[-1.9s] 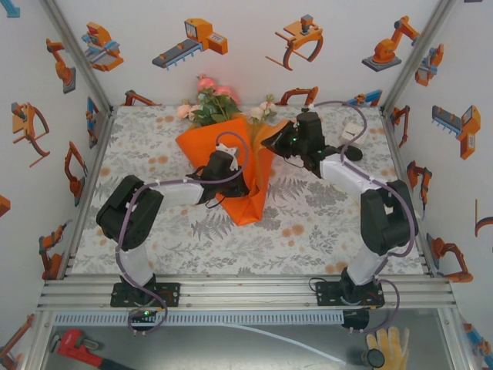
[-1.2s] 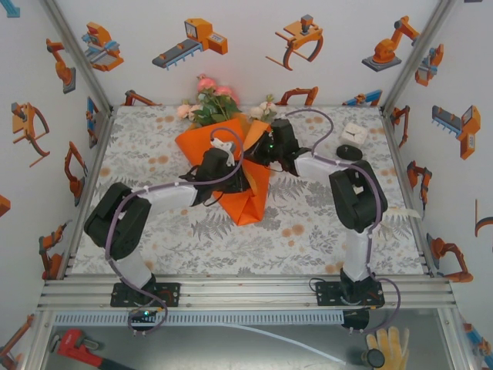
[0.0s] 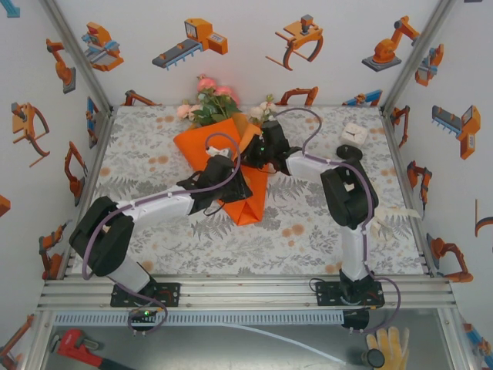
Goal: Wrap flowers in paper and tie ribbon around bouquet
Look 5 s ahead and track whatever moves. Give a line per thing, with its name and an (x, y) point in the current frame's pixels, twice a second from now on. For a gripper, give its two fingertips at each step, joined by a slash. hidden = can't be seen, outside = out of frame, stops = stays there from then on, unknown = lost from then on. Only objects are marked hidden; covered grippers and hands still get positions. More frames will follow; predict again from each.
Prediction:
robot's left gripper: (239, 183)/(248, 181) (230, 195)/(234, 194) (234, 195)/(238, 194) (235, 194)/(242, 193) (199, 171)/(208, 167) (207, 174)/(213, 171) (218, 165)/(224, 163) (238, 161)/(244, 160) (221, 144)/(230, 141) (220, 141)/(231, 138) (234, 153)/(242, 150)
robot's right gripper: (241, 150)/(243, 152) (245, 143)/(250, 146) (271, 128)/(278, 131) (259, 149)/(266, 152) (259, 147)/(266, 150) (256, 154)/(263, 157) (259, 163)/(266, 166) (259, 173)/(267, 176) (246, 182)/(253, 184) (236, 189)/(243, 192) (235, 190)/(242, 192)

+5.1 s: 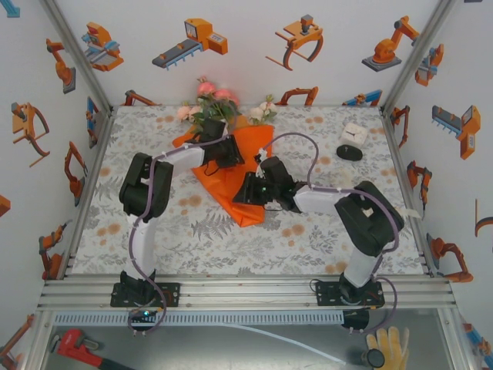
robot's left gripper: (233, 154)/(241, 151) (232, 154)/(239, 151) (232, 154)/(240, 151) (232, 154)/(239, 151) (231, 154)/(239, 151) (228, 153)/(237, 151) (240, 180)/(249, 180) (231, 195)/(240, 195) (232, 194)/(241, 195) (210, 161)/(222, 159) (173, 180)/(181, 176)
robot's right gripper: (236, 189)/(244, 190) (235, 204)/(241, 205) (235, 201)/(239, 202) (237, 207)/(241, 207) (253, 207)/(256, 209) (259, 182)/(262, 185) (257, 168)/(261, 171) (266, 152)/(269, 155) (271, 134)/(274, 138) (260, 144)/(265, 146) (256, 176)/(262, 178)

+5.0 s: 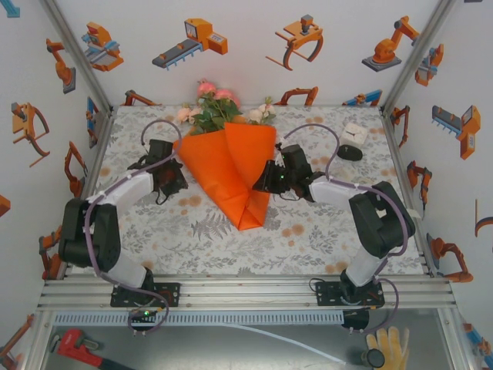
robot's left gripper: (172, 180)/(181, 176) (194, 182)/(201, 179) (204, 170)/(211, 166) (209, 164)/(216, 161) (211, 158)/(218, 155) (202, 150)/(209, 147) (224, 130)/(231, 126) (242, 152)/(249, 149) (242, 151)/(249, 149) (240, 144)/(250, 141) (239, 124)/(249, 122)
robot's right gripper: (256, 176)/(262, 178) (257, 178)/(263, 180) (250, 180)/(256, 181) (244, 182)/(250, 183) (233, 197)/(239, 197) (228, 200)/(233, 200) (227, 200)/(233, 201) (227, 200)/(233, 201) (240, 214)/(246, 215) (240, 211)/(246, 212) (245, 192)/(252, 193)

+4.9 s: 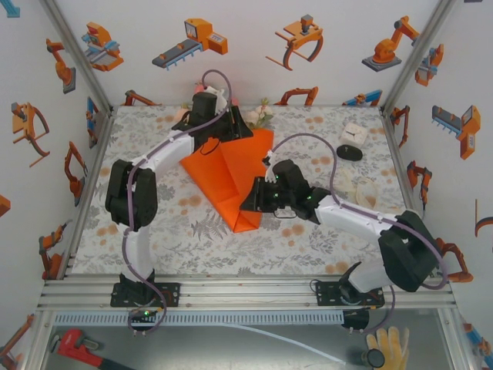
robot's left gripper: (239, 125)/(249, 123) (249, 140)/(259, 139) (231, 152)/(240, 151) (232, 177)/(237, 177) (231, 208)/(232, 207) (228, 209)/(229, 209) (226, 210)/(227, 209) (223, 211)/(225, 210) (224, 202)/(232, 199) (221, 196)/(231, 193) (219, 194)/(232, 191)
robot's right gripper: (243, 195)/(249, 196) (265, 171)/(271, 174) (238, 208)/(244, 210) (238, 209)/(244, 211) (242, 204)/(247, 206) (258, 170)/(263, 174) (268, 143)/(271, 147) (270, 125)/(273, 130) (282, 124)/(286, 128) (269, 156)/(274, 159) (239, 190)/(246, 191)

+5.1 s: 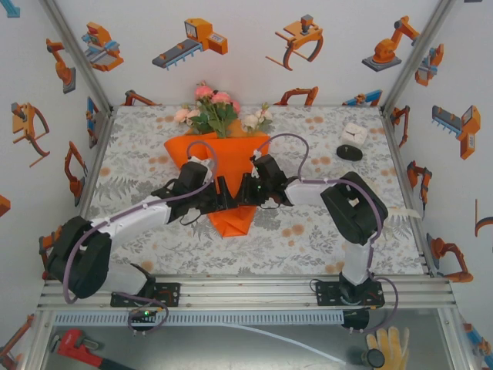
robot's left gripper: (219, 196)/(232, 193) (220, 207)/(229, 204) (217, 207)/(226, 205) (215, 206)/(224, 205) (214, 207)/(223, 205) (217, 188)/(225, 188) (229, 212)/(235, 212) (231, 211)/(236, 210) (228, 211)/(233, 211) (226, 211)/(231, 211) (223, 210)/(229, 210)
robot's right gripper: (236, 191)/(242, 192) (236, 191)/(242, 192) (233, 221)/(238, 223) (237, 216)/(242, 219) (240, 209)/(245, 212) (237, 219)/(242, 222) (238, 222)/(243, 224) (234, 230)/(239, 233) (241, 211)/(246, 214) (252, 189)/(256, 193) (259, 168)/(263, 172)

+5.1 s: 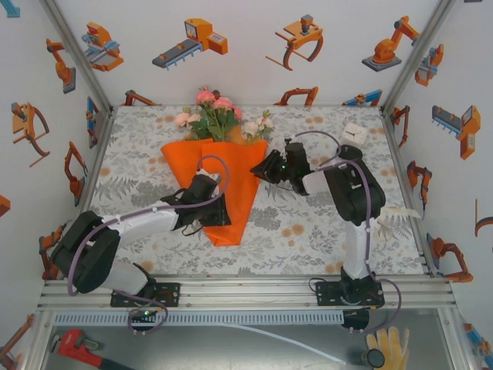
orange wrapping paper: (217, 181) (220, 181) (222, 180) (225, 180) (232, 182) (242, 187) (242, 186) (238, 180) (231, 177) (224, 179) (217, 180)
robot's left gripper: (221, 210)/(229, 209) (221, 199)/(232, 198) (219, 198)/(232, 197) (209, 177)/(227, 180) (207, 187)/(225, 191) (177, 202)/(199, 200) (181, 202)/(199, 196) (203, 200)/(216, 194) (203, 200)/(216, 195) (201, 200)/(215, 194) (179, 194)/(193, 190)
robot's right gripper: (258, 161)/(262, 165) (267, 140)/(272, 143) (278, 154)/(284, 157) (357, 153)/(370, 162) (360, 171)/(369, 176) (308, 206)/(321, 216) (264, 217)/(281, 229) (260, 212)/(271, 219) (239, 211)/(240, 211) (226, 228)/(228, 227) (224, 228)/(226, 227)

